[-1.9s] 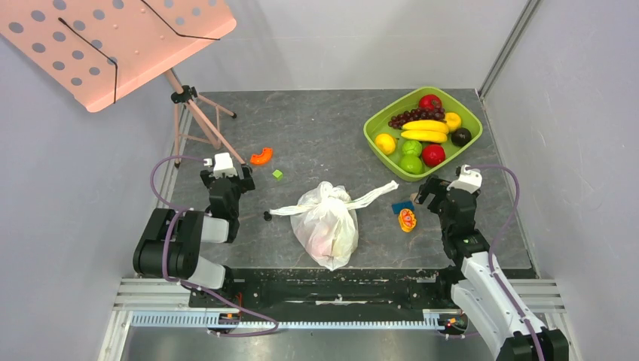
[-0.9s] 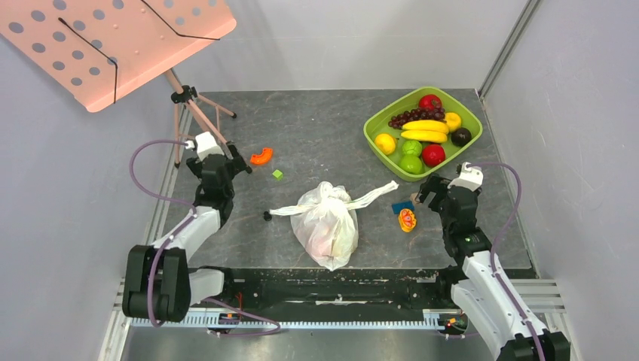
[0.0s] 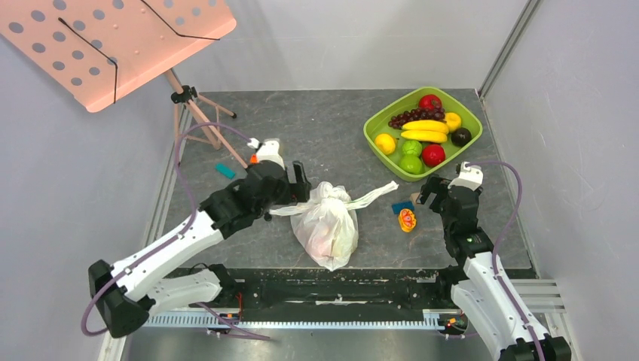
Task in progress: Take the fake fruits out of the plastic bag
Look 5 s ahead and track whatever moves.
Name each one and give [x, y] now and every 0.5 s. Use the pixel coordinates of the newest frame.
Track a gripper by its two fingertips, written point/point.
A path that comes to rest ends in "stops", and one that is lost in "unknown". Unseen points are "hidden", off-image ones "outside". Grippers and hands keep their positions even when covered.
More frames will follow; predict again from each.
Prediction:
robot's left gripper: [281, 186]/[310, 185] [301, 205]/[330, 208] [312, 204]/[341, 207] [319, 207]/[339, 209] [330, 207]/[330, 207] [333, 199]/[333, 199] [331, 201]/[331, 201] [327, 215]/[327, 215] stops
robot's right gripper: [424, 186]/[452, 194] [424, 186]/[453, 194] [423, 187]/[452, 194] [423, 187]/[452, 194] [423, 187]/[452, 195] [427, 175]/[457, 180] [409, 164]/[438, 157] [375, 199]/[385, 177] [358, 229]/[361, 201] [353, 220]/[353, 195] [349, 222]/[348, 208]

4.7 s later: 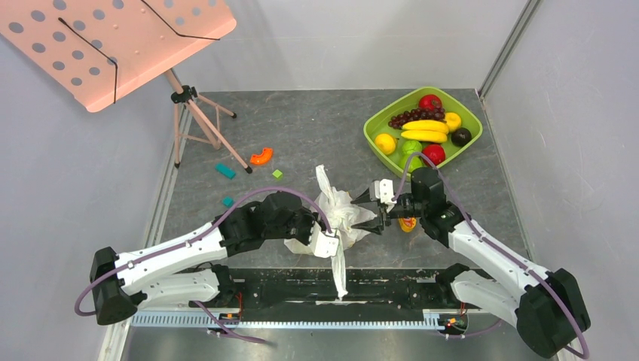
white plastic bag: [330, 221] [333, 219] [331, 215] [328, 210] [324, 204] [324, 204] [325, 206] [326, 209] stops
robot's left gripper: [325, 219]/[325, 219] [327, 218]/[327, 218] [321, 207]/[321, 207] [298, 193]/[298, 193] [291, 195]/[291, 195] [299, 201]/[299, 201] [306, 205]/[306, 205] [311, 213]/[311, 213] stops
robot's right gripper: [351, 226]/[350, 204] [349, 213]/[349, 210] [355, 191]/[355, 190] [373, 180]/[373, 180] [373, 189]/[382, 184] [358, 195]/[374, 171] [353, 202]/[358, 173] [345, 179]/[340, 148] [346, 184]/[332, 161] [341, 193]/[326, 172] [331, 188]/[322, 176]

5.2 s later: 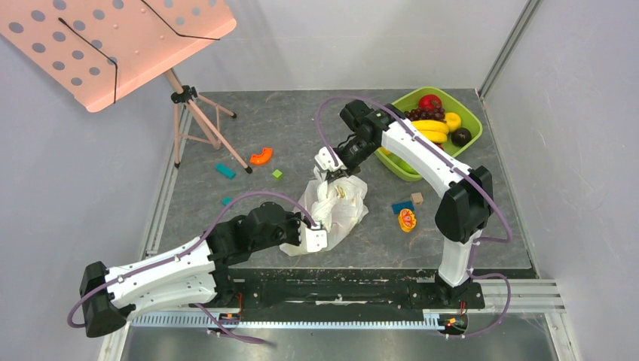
white plastic bag: [326, 211] [326, 207] [324, 197] [331, 192] [334, 191] [335, 192] [335, 193] [335, 193] [335, 192] [337, 190] [340, 186]
robot's left gripper: [310, 218]/[310, 218] [302, 200]/[302, 200] [291, 188]/[291, 188] [282, 180]/[295, 190] [310, 173]/[322, 197] [315, 137]/[324, 161] [336, 145]/[337, 170] [344, 141]/[343, 165] [348, 146]/[346, 169] [348, 164]/[348, 164] [341, 148]/[341, 148]
robot's right gripper: [326, 182]/[326, 182] [330, 175]/[330, 175] [351, 152]/[351, 152] [368, 161]/[368, 161] [364, 164]/[364, 164] [366, 164]/[366, 164] [365, 165]/[365, 165] [364, 166]/[364, 166] [363, 167]/[363, 167] [368, 166]/[368, 166] [373, 155]/[373, 155]

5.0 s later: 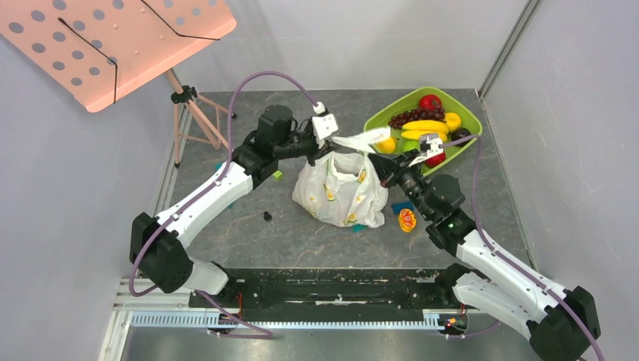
white plastic bag: [340, 185] [323, 136] [265, 171] [299, 186] [317, 193] [318, 178] [317, 153] [315, 159] [313, 164] [313, 166] [321, 167]
red fake fruit cluster: hidden [316, 134] hidden [316, 189] [316, 189] [316, 175] [315, 150] [313, 155] [312, 160] [312, 160] [320, 162]
small green cube: [278, 174] [278, 174] hidden hidden hidden hidden [299, 217] stops
small black peg: [268, 215] [268, 215] [268, 215] [274, 224] [273, 236] [272, 251] [278, 263] [282, 269] [285, 274] stops
robot's left gripper: [340, 144]/[340, 144] [300, 101]/[300, 101] [293, 153]/[293, 153] [296, 151]/[296, 151] [299, 159]/[299, 159] [300, 147]/[300, 147] [299, 121]/[299, 121] [284, 141]/[290, 144] [290, 138]/[295, 142] [297, 138]/[302, 142] [280, 128]/[297, 143]
robot's right gripper: [372, 152]/[372, 152] [374, 121]/[374, 121] [372, 171]/[384, 168] [327, 173]/[336, 146] [316, 170]/[320, 143] [315, 142]/[315, 142] [336, 117]/[336, 117] [365, 151]/[368, 149] [324, 144]/[336, 114] [300, 143]/[301, 142] [333, 140]/[333, 140]

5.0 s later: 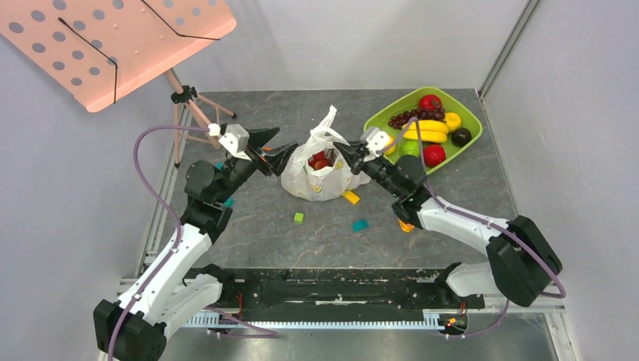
white plastic bag: [321, 168] [325, 171] [326, 173] [332, 177] [331, 179] [329, 179] [329, 179] [329, 180] stops
red fake fruit cluster: [321, 163] [322, 167] [323, 170] [327, 176] stops
robot's left gripper: [280, 128]/[297, 142] [309, 131]/[320, 146] [326, 153]/[326, 154] [302, 158]/[302, 158] [296, 168]/[296, 168] [296, 167]/[296, 167] [296, 167]/[296, 167] [296, 167]/[296, 167] [296, 167]/[296, 167] [296, 168]/[296, 168] [291, 168]/[291, 168]
robot's right gripper: [334, 141]/[334, 141] [342, 151]/[342, 151] [342, 152]/[342, 152] [368, 155]/[368, 154] [362, 162]/[380, 155] [361, 144]/[381, 130] [327, 108]/[327, 108] [312, 142]/[312, 142] [328, 168]/[328, 168] [342, 179]/[342, 179] [361, 182]/[361, 182]

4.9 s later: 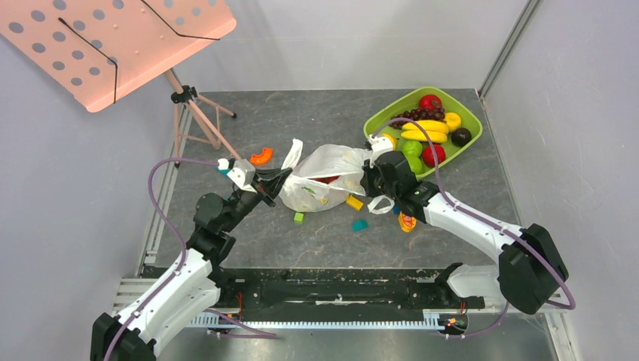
red fake fruit cluster: [324, 180] [328, 174] [330, 174] [331, 174] [333, 174] [333, 173] [333, 171] hidden [326, 169] hidden hidden
robot's left gripper: [290, 167]/[290, 167] [269, 141]/[294, 159] [299, 128]/[322, 148] [340, 156]/[345, 160] [346, 162]/[346, 162] [341, 165]/[341, 165] [334, 161]/[334, 161] [329, 157]/[329, 157] [320, 159]/[320, 159] [293, 174]/[293, 174] [284, 184]/[284, 184]
robot's right gripper: [363, 181]/[363, 181] [349, 172]/[349, 172] [343, 166]/[343, 166] [345, 164]/[345, 164] [347, 163]/[347, 163] [345, 162]/[345, 162] [333, 159]/[333, 159] [331, 157]/[331, 157] [341, 163]/[341, 163] [355, 171]/[355, 171] [361, 184]/[361, 184]

